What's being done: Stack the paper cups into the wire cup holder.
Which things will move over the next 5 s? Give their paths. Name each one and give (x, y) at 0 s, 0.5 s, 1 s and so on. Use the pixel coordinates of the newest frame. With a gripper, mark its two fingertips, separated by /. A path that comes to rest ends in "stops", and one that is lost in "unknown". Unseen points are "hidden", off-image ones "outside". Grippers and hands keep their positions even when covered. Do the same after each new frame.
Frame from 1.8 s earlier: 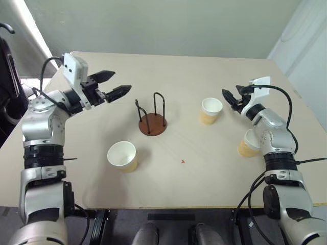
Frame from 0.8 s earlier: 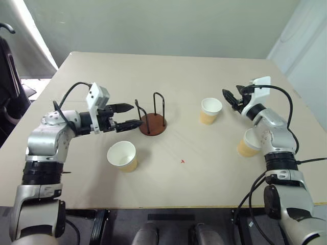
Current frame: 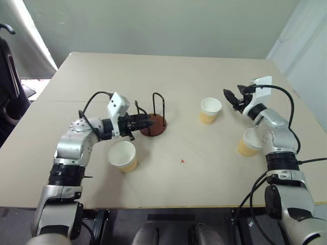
wire cup holder with wooden base: (152, 117) (150, 111) (162, 111) (186, 126) (192, 141) (191, 145) (191, 150) (190, 148) (188, 145) stops
left gripper: (150, 117)/(154, 122) (148, 111)/(151, 114) (159, 109)/(162, 112) (181, 122)/(184, 126) (188, 139)/(190, 142) (188, 144)/(189, 147) (187, 149)/(188, 152) (186, 143)/(184, 156) (180, 135)/(174, 157) (170, 131)/(165, 153) (161, 116)/(158, 137)
right gripper: (237, 85)/(223, 89) (238, 86)/(224, 90) (237, 87)/(224, 92) (240, 89)/(227, 95) (255, 87)/(243, 96) (250, 100)/(242, 112) (245, 112)/(241, 127) (244, 112)/(240, 127) (243, 113)/(240, 127) (241, 113)/(238, 128) (239, 105)/(234, 119)

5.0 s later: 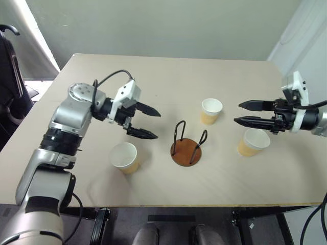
yellow paper cup: (212, 111) (210, 111) (208, 111) (208, 111) (208, 109) (207, 108) (203, 107) (197, 119) (192, 135) (191, 142) (191, 142)
left gripper: (161, 116)/(158, 137) (159, 108)/(157, 130) (156, 101)/(157, 123) (154, 100)/(156, 122) (153, 100)/(156, 122) (154, 101)/(155, 123) (155, 102)/(154, 125) (154, 102)/(154, 124) (154, 102)/(154, 125) (156, 103)/(156, 126) (160, 104)/(158, 127)
right gripper: (239, 105)/(234, 119) (227, 104)/(222, 119) (215, 103)/(211, 119) (207, 105)/(204, 120) (205, 108)/(203, 117) (206, 109)/(202, 115) (206, 107)/(200, 114) (200, 110)/(195, 123) (195, 114)/(192, 134) (209, 119)/(208, 141) (238, 126)/(236, 146)

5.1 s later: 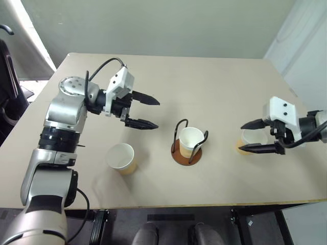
yellow paper cup: (251, 141) (251, 141) (251, 141) (251, 139) (244, 94) (217, 106) (204, 118) (201, 126) (202, 127) (200, 133) (197, 140)
left gripper: (160, 104)/(158, 127) (161, 105)/(159, 129) (161, 105)/(159, 128) (158, 92)/(155, 118) (154, 96)/(149, 121) (155, 98)/(150, 123) (156, 99)/(151, 124) stops
right gripper: (240, 128)/(238, 148) (254, 134)/(251, 153) (247, 139)/(243, 154) (250, 142)/(243, 149) (244, 101)/(234, 107) (219, 110)/(210, 118) (207, 122)/(198, 131) (203, 128)/(195, 138) (205, 130)/(197, 139) (200, 127)/(199, 145) (193, 124)/(201, 153)

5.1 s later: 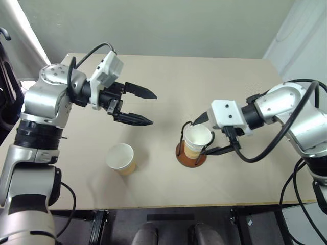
yellow paper cup: (122, 159) (119, 160) (119, 160) (119, 160) (119, 160) (119, 160) (119, 160) (121, 160) (130, 152) (146, 128) (168, 110)
left gripper: (157, 98)/(153, 123) (138, 110)/(135, 136) (126, 133)/(120, 161) (124, 149)/(114, 178) (128, 156)/(116, 186) (130, 156)/(118, 185) (131, 157)/(119, 184) (128, 164)/(122, 179) (130, 159)/(130, 163) (144, 131)/(146, 136) (164, 111)/(167, 117)
right gripper: (192, 125)/(200, 154) (199, 110)/(198, 140) (201, 111)/(200, 139) (204, 110)/(203, 138) (208, 110)/(207, 136) (213, 109)/(211, 135) (219, 109)/(215, 134) (221, 109)/(217, 134) (223, 109)/(219, 133) (228, 112)/(225, 136) (231, 117)/(228, 140)

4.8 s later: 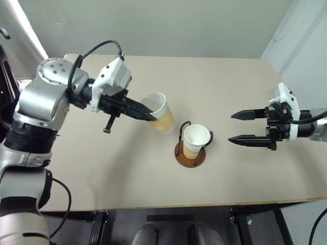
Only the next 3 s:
yellow paper cup: (158, 113) (182, 106) (194, 113) (199, 125) (200, 130) stops
left gripper: (155, 114)/(157, 119) (178, 106)/(180, 113) (191, 113)/(193, 120) (198, 126)/(198, 132) (201, 126)/(196, 135) (200, 101)/(198, 119) (170, 84)/(176, 102)
right gripper: (231, 116)/(228, 139) (232, 118)/(229, 140) (250, 107)/(244, 132) (256, 102)/(249, 128) (257, 98)/(249, 124) (255, 102)/(247, 125) (253, 106)/(242, 125)

